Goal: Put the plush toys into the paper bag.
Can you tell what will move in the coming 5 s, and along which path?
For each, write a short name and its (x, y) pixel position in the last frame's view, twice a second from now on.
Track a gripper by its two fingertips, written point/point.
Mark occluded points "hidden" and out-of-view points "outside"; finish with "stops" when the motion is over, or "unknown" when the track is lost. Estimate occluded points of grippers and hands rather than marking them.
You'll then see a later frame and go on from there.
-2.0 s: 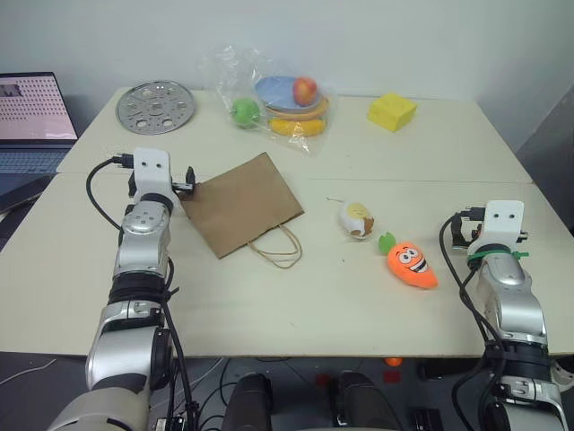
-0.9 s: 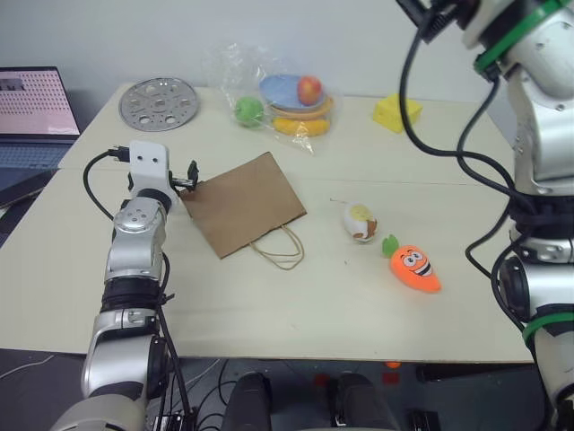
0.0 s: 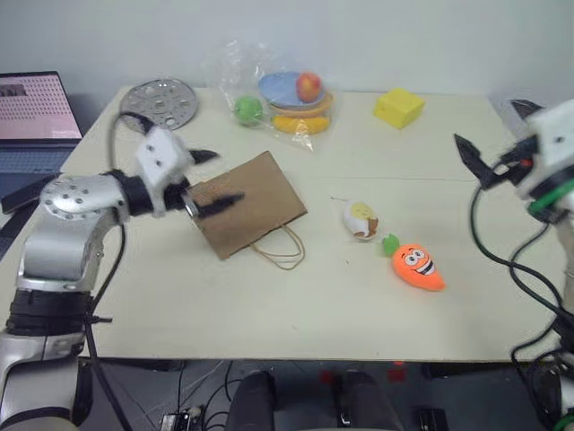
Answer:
brown paper bag: (242, 205) (242, 205) (242, 205) (243, 203) (244, 201) (244, 203) (243, 206) (243, 201) (240, 198) stops
left gripper: (220, 154)/(245, 195) (284, 229)/(287, 271) (286, 229)/(291, 251) (285, 217)/(288, 228) (281, 199)/(283, 206) (280, 178)/(280, 182) (274, 147)/(275, 152) (261, 124)/(262, 128) (249, 120)/(250, 125) (263, 145)/(264, 148) (264, 145)/(265, 149)
right gripper: (454, 134)/(509, 101) (400, 267)/(427, 229) (386, 264)/(417, 231) (353, 248)/(376, 224) (312, 225)/(323, 214) (276, 215)/(279, 211) (268, 228)/(272, 224) (270, 231)/(274, 227) (275, 232)/(280, 227) (310, 184)/(339, 168) (335, 192)/(362, 180)

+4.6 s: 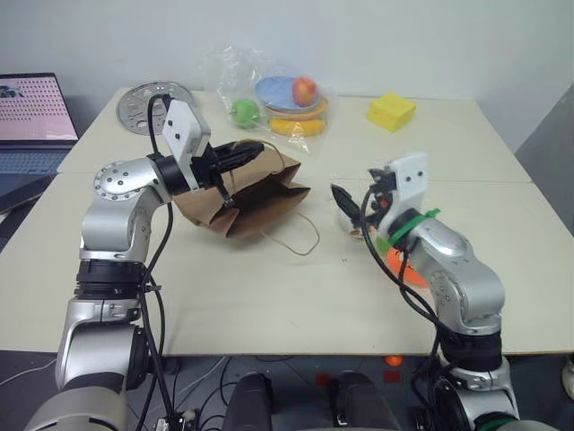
brown paper bag: (239, 193) (239, 193) (239, 194) (240, 195) (244, 194) (248, 194) (251, 197) stops
white and yellow plush toy: (356, 220) (347, 210) (339, 199) (317, 199) hidden hidden (260, 205) stops
orange carrot plush toy: (409, 262) (409, 262) (409, 262) (409, 262) (409, 261) (409, 260) (409, 260) (407, 257) (402, 252) (355, 226) (295, 204)
left gripper: (263, 145)/(264, 148) (265, 146)/(266, 149) (267, 147)/(268, 150) (271, 144)/(271, 148) (278, 146)/(279, 151) (283, 149)/(284, 154) (282, 155)/(283, 159) (284, 159)/(285, 163) stops
right gripper: (331, 184)/(369, 170) (335, 194)/(361, 183) (340, 203)/(353, 196) (321, 214)/(327, 208) (278, 208)/(290, 198) (263, 212)/(282, 196) (351, 251)/(383, 230) (401, 282)/(433, 266) (406, 265)/(422, 256) (364, 234)/(372, 228) (301, 209)/(308, 202)

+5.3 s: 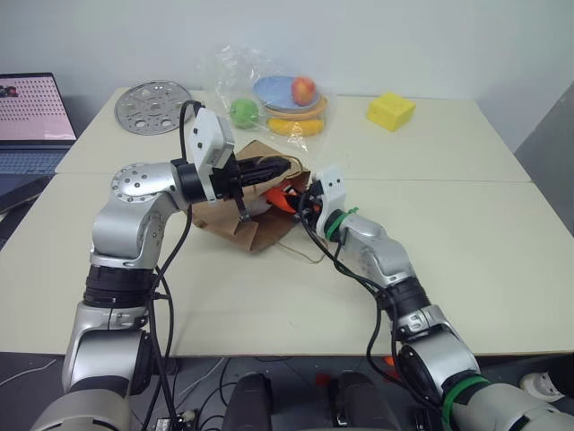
brown paper bag: (252, 198) (252, 198) (252, 198) (252, 198) (264, 196) (300, 202) (312, 211) (317, 218) (324, 219) stops
white and yellow plush toy: (258, 206) (256, 207) (256, 207) (256, 207) (272, 204) hidden hidden hidden hidden hidden hidden
orange carrot plush toy: (282, 196) (281, 200) (277, 203) (279, 203) (292, 186) hidden hidden hidden hidden hidden hidden
left gripper: (290, 163)/(291, 166) (290, 164)/(291, 168) (290, 166)/(291, 171) (290, 164)/(291, 169) (298, 142)/(300, 146) (317, 108)/(319, 112) (304, 121)/(311, 133) (258, 148)/(277, 184) (265, 191)/(288, 225) (277, 205)/(304, 233) (291, 217)/(300, 226)
right gripper: (284, 198)/(291, 189) (282, 216)/(301, 201) (300, 261)/(321, 232) (296, 257)/(306, 246) (317, 220)/(321, 216) (330, 159)/(334, 154) (324, 161)/(332, 145) (337, 196)/(354, 152) (396, 213)/(410, 173) (380, 250)/(396, 205) (372, 261)/(389, 215)

